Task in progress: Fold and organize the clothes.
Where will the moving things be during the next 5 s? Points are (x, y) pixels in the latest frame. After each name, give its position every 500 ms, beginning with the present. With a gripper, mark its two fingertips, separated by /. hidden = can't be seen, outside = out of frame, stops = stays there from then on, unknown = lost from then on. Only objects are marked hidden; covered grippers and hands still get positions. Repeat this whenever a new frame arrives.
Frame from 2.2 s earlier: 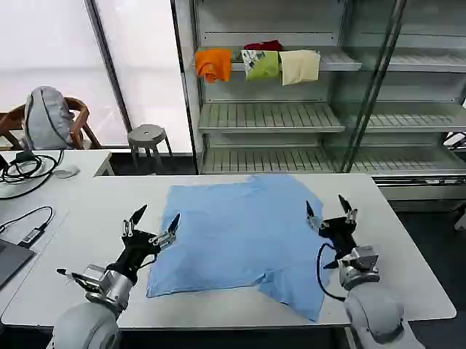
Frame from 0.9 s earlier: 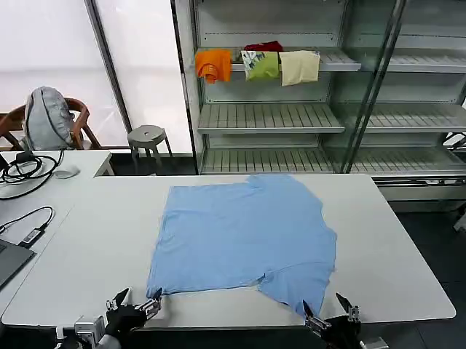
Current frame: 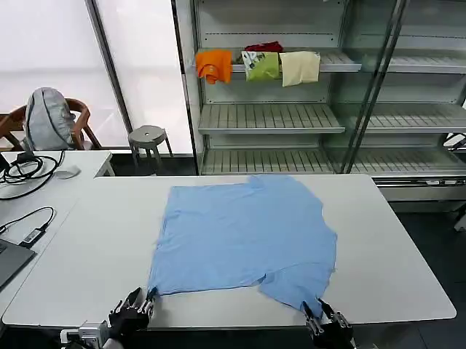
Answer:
light blue T-shirt: (248, 238) (248, 237) (247, 229) (246, 223) (246, 222) (246, 222) (246, 222) (246, 222) (246, 222) (246, 224) (244, 233)
robot's left gripper: (147, 291)/(148, 291) (149, 281)/(150, 281) (155, 253)/(155, 253) (160, 236)/(160, 236) (161, 232)/(162, 232) (146, 230)/(169, 229) (149, 247)/(174, 247) (160, 255)/(161, 255) (159, 258)/(160, 258) (158, 260)/(158, 260) (150, 268)/(151, 268)
robot's right gripper: (312, 305)/(312, 305) (313, 287)/(313, 287) (310, 245)/(310, 245) (308, 225)/(308, 225) (306, 223)/(306, 223) (298, 223)/(321, 217) (312, 235)/(337, 231) (322, 250)/(334, 247) (326, 249)/(326, 249) (326, 250)/(326, 250) (329, 266)/(329, 266)

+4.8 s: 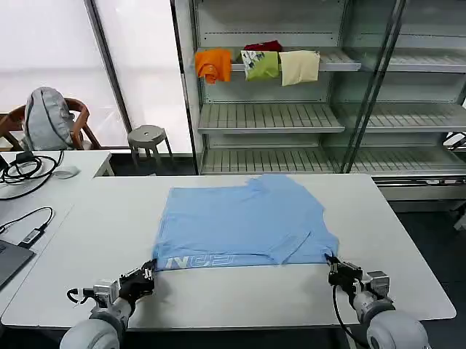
light blue T-shirt: (246, 225) (241, 244) (232, 255) (231, 257) (231, 257) (231, 257) (230, 255) stops
robot's left gripper: (154, 262)/(155, 262) (138, 279)/(139, 279) (111, 290)/(139, 293) (115, 255)/(144, 259) (128, 220)/(152, 222) (142, 204)/(163, 207) (147, 202)/(167, 205) (159, 205)/(159, 205) (161, 206)/(162, 206) (158, 202)/(158, 202) (155, 205)/(156, 205)
robot's right gripper: (327, 256)/(327, 256) (329, 282)/(329, 282) (312, 294)/(340, 286) (303, 251)/(329, 245) (281, 203)/(304, 199) (273, 185)/(295, 183) (267, 186)/(288, 184) (277, 188)/(277, 188) (273, 190)/(273, 190) (276, 183)/(276, 183) (285, 192)/(285, 192)

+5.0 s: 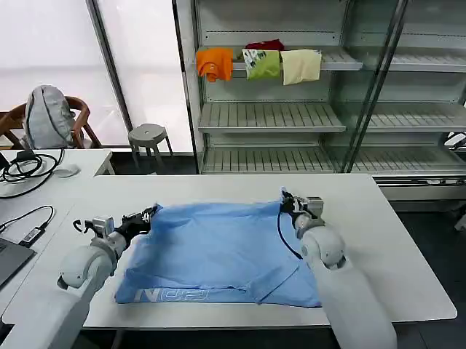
light blue T-shirt: (226, 254) (226, 259) (226, 264) (226, 268) (226, 269) (226, 269) (227, 269) (219, 268) (195, 266) (182, 264) (180, 263)
robot's left gripper: (155, 205)/(156, 205) (153, 219)/(154, 219) (152, 228)/(153, 228) (151, 238)/(151, 239) (131, 247)/(156, 252) (121, 246)/(148, 249) (126, 261)/(149, 260) (141, 268)/(142, 268) (126, 267)/(127, 267) (70, 242)/(70, 242) (124, 232)/(124, 232)
robot's right gripper: (285, 192)/(285, 192) (295, 212)/(295, 212) (304, 224)/(304, 224) (306, 228)/(306, 228) (292, 231)/(316, 229) (304, 225)/(330, 222) (314, 227)/(340, 224) (314, 230)/(341, 228) (313, 232)/(340, 229) (311, 229)/(338, 225) (323, 230)/(350, 227)

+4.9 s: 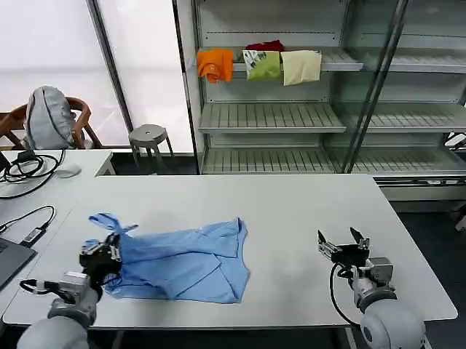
light blue T-shirt: (177, 263) (190, 262) (198, 261) (200, 261) (200, 262) (200, 262) (200, 262) (200, 262) (201, 262) (203, 262) (151, 255)
robot's left gripper: (108, 230)/(109, 230) (174, 236)/(175, 237) (201, 229)/(202, 229) (203, 223)/(228, 227) (212, 218)/(238, 220) (165, 218)/(192, 220) (147, 246)/(174, 246) (146, 249)/(171, 247) (167, 254)/(167, 253) (166, 255)/(166, 255) (162, 246)/(163, 246)
robot's right gripper: (320, 229)/(347, 226) (332, 231)/(361, 228) (337, 230)/(365, 228) (338, 231)/(367, 228) (335, 229)/(364, 227) (331, 224)/(360, 222) (330, 225)/(358, 222) (327, 225)/(355, 222) (328, 227)/(356, 223) (326, 229)/(354, 225) (324, 226)/(352, 222)

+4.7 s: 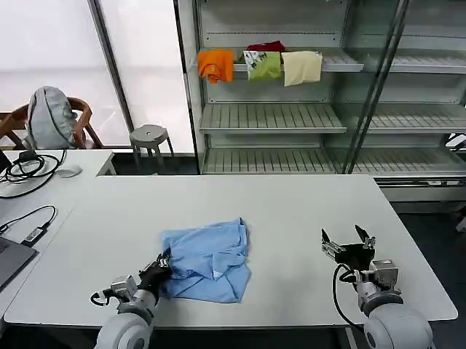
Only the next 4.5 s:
light blue T-shirt: (204, 262) (116, 251) (57, 243) (116, 248) (165, 250) (206, 247) (238, 248) (242, 250) stops
robot's left gripper: (168, 253)/(168, 253) (139, 239)/(140, 239) (30, 200)/(30, 200) (132, 230)/(133, 230) (196, 223)/(197, 224) (239, 223)/(239, 223) (259, 219)/(284, 219) (254, 191)/(279, 189) (152, 184)/(178, 189) (127, 179)/(156, 187)
robot's right gripper: (324, 228)/(353, 225) (321, 224)/(349, 220) (307, 218)/(335, 214) (318, 220)/(346, 216) (321, 218)/(349, 214) (330, 208)/(359, 205) (348, 196)/(378, 193) (356, 187)/(386, 184) (347, 186)/(376, 182) (328, 187)/(355, 182)

